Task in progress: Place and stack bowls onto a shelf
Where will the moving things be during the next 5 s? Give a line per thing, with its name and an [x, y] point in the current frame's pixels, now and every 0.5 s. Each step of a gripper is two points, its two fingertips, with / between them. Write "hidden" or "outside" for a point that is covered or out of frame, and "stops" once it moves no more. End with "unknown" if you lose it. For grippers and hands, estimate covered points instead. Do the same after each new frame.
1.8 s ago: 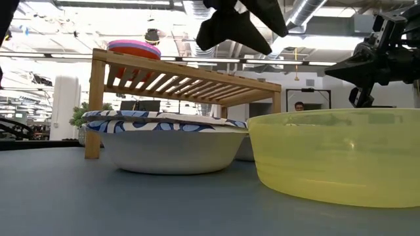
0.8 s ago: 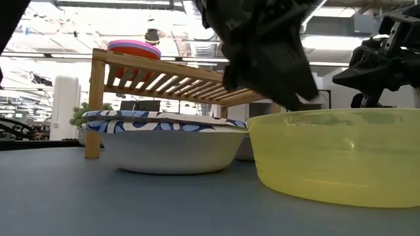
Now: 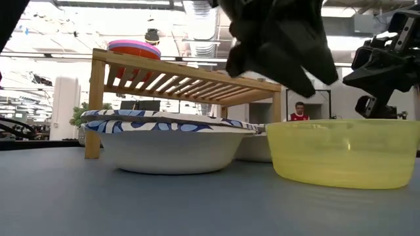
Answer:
translucent yellow plastic bowl: [343, 153] [343, 153] [327, 154] [323, 75] [281, 24] [207, 27] [133, 29] [140, 37] [138, 46] [137, 51] [137, 51]
blue-patterned white paper bowl: [169, 138] [169, 138] [158, 138] [154, 138] stops
blue-patterned white paper bowl: [169, 146] [169, 146] [160, 146] [157, 146] stops
robot's left gripper: [315, 93]/[332, 81] [279, 127]/[292, 124] [279, 151]/[288, 150] [302, 89]/[302, 89] [217, 18]/[217, 18] [154, 6]/[154, 6] [119, 33]/[119, 33] [126, 47]/[126, 47] [123, 49]/[124, 49] [121, 42]/[132, 35] outside

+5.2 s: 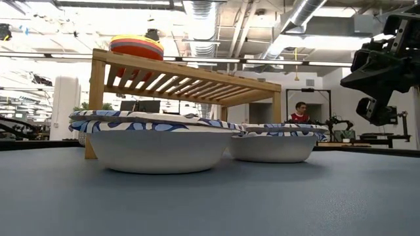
blue-patterned white paper bowl: [154, 138] [154, 138] [154, 138] [154, 138] [154, 138] [155, 130] [165, 96] [188, 41] [222, 0] [230, 9] [222, 48]
blue-patterned white paper bowl: [157, 146] [157, 146] [157, 146] [157, 146] [156, 146] [153, 140] [151, 135] [155, 147] stops
robot's left gripper: outside [124, 34]/[98, 26] [95, 81]/[49, 76] [104, 104]/[66, 105] [94, 122]/[62, 124] [85, 122]/[72, 123] [98, 83]/[90, 82] outside outside outside [216, 36]/[216, 36]

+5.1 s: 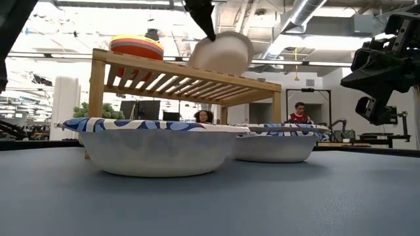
blue-patterned white paper bowl: [220, 56] [213, 64] [210, 72] stops
blue-patterned white paper bowl: [155, 147] [155, 147] [155, 147] [155, 147] [155, 147] [155, 147] [155, 147] [155, 147] [168, 126] [200, 73] [231, 21]
robot's left gripper: [215, 40]/[215, 40] [206, 51]/[205, 52] [207, 48]/[205, 49] outside outside [110, 86]/[65, 71] [123, 107]/[81, 98] [124, 140]/[81, 139] [106, 137]/[100, 137] [111, 19]/[111, 18] outside

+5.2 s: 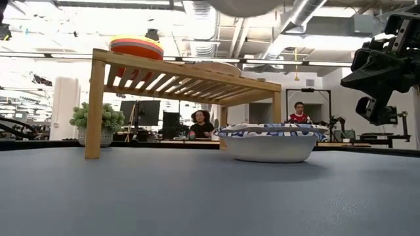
blue-patterned white paper bowl: [244, 0] [232, 23] [219, 46] [209, 65] [210, 66] [210, 69] [210, 69] [210, 69] [210, 69] [210, 69] hidden
robot's left gripper: outside outside [210, 44]/[210, 44] [212, 57]/[212, 57] [212, 58]/[212, 58] [213, 55]/[212, 55] outside [254, 43]/[251, 38] [251, 82]/[247, 81] [249, 99]/[245, 99] [251, 102]/[246, 103]

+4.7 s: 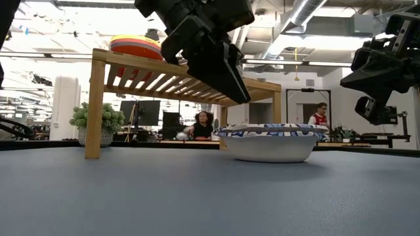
blue-patterned white paper bowl: [272, 140] [272, 141] [272, 142] [268, 137] [262, 128] [272, 101] [287, 46] [282, 1] [225, 11] [204, 43] [202, 59]
blue-patterned white paper bowl: [270, 146] [270, 146] [270, 147] [266, 146] [259, 146] [268, 147] [272, 147] stops
robot's left gripper: [249, 99]/[244, 100] [249, 113]/[244, 116] [244, 126]/[239, 130] [242, 128]/[240, 130] [245, 124]/[245, 124] [274, 64]/[274, 64] outside outside outside [218, 19]/[218, 19] [219, 39]/[219, 39]

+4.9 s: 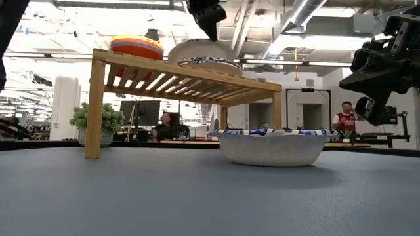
blue-patterned white paper bowl: [201, 57] [205, 65] stops
blue-patterned white paper bowl: [272, 147] [272, 147] [272, 147] [272, 147] [272, 147] [272, 147] [280, 147] [291, 147] [295, 147] [295, 146] [287, 80]
robot's left gripper: [217, 37]/[217, 37] [218, 50]/[218, 50] [223, 51]/[224, 52] [237, 26]/[241, 27] [267, 6]/outside [287, 81]/[286, 75] [299, 112]/[299, 107] [284, 148]/[283, 151] [280, 143]/[278, 146] [277, 141]/[277, 142] [279, 63]/[279, 62]
robot's right gripper: [345, 84]/[343, 88] [345, 84]/[343, 88] [345, 84]/[343, 88] [345, 84]/[343, 88] [345, 84]/[343, 88] [348, 89]/[346, 93] [348, 90]/[346, 94] [348, 93]/[346, 97] stops

